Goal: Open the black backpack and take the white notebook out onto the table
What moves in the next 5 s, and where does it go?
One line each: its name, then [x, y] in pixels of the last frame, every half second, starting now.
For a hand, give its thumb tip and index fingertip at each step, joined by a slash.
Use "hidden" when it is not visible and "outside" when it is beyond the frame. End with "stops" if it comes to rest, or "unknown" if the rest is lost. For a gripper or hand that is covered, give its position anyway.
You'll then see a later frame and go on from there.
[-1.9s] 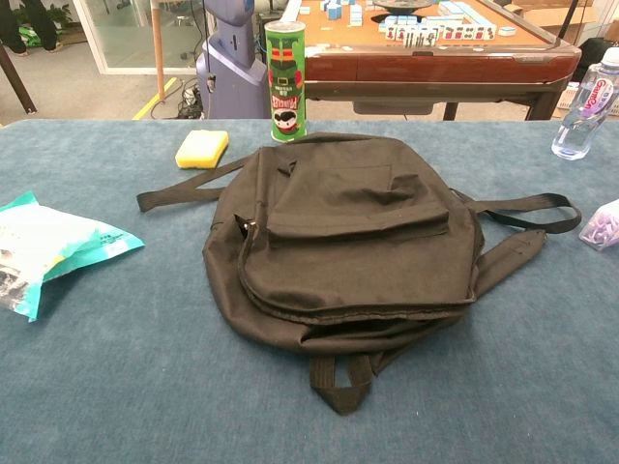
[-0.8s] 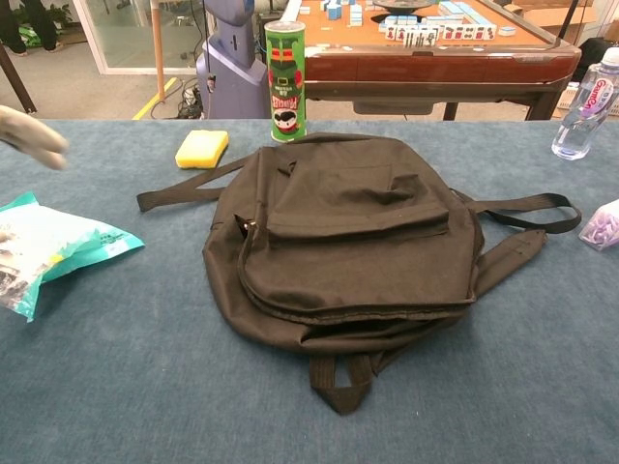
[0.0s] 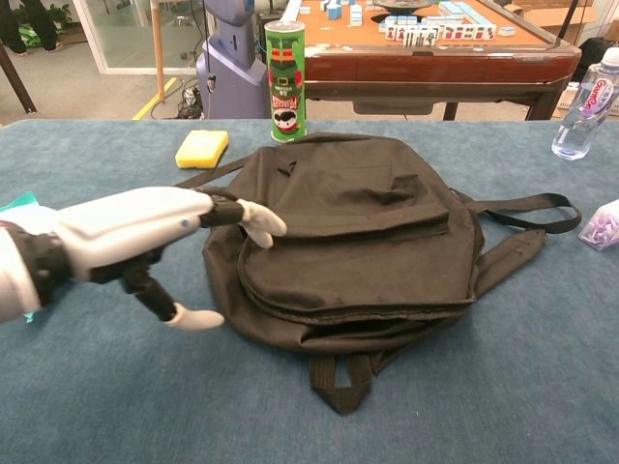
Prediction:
black backpack: [343, 246] [344, 246] [345, 252] [343, 271] [342, 270] [341, 266] stops
white notebook with yellow stripe: hidden hidden [348, 249] [352, 261] [354, 269] stops
left hand: [223, 320]/[285, 230] [285, 321]/[330, 248] [312, 282]/[335, 242] [330, 237]/[339, 212] [313, 171]/[316, 149] [297, 146]/[296, 127] [290, 148]/[291, 131] [287, 149]/[287, 131] [282, 156]/[282, 137] [276, 157]/[276, 139] [270, 160]/[271, 143]
right hand: outside outside outside outside outside [556, 207]/[542, 224] [446, 254]/[437, 265] [426, 306]/[411, 297] [433, 305]/[378, 248] [411, 316]/[348, 224] [387, 328]/[325, 234]

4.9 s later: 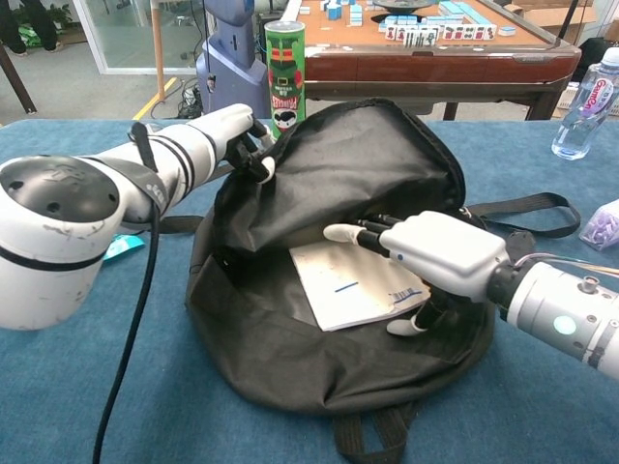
black backpack: [340, 262] [339, 262] [334, 258] [333, 257] [333, 255] [333, 254] [333, 253] [333, 258] [331, 268] stops
white notebook with yellow stripe: [355, 268] [353, 266] [347, 257] [342, 246] [339, 225] [352, 197] [477, 83] [558, 70] [545, 143] [513, 155] [542, 256]
left hand: [271, 160]/[272, 143] [267, 161]/[268, 145] [264, 162]/[265, 147] [264, 161]/[266, 146] [262, 155]/[264, 141] [261, 151]/[262, 139] [257, 151]/[260, 138] [270, 148]/[271, 138] [302, 83]/[281, 150] [264, 44]/[259, 77] [237, 50]/[231, 80]
right hand: [388, 328]/[324, 232] [380, 327]/[328, 246] [369, 308]/[338, 259] [360, 282]/[340, 252] [347, 242]/[338, 230] [354, 169]/[347, 156] outside outside [553, 74]/[547, 64] [498, 124]/[462, 42] [587, 41]/[602, 0]

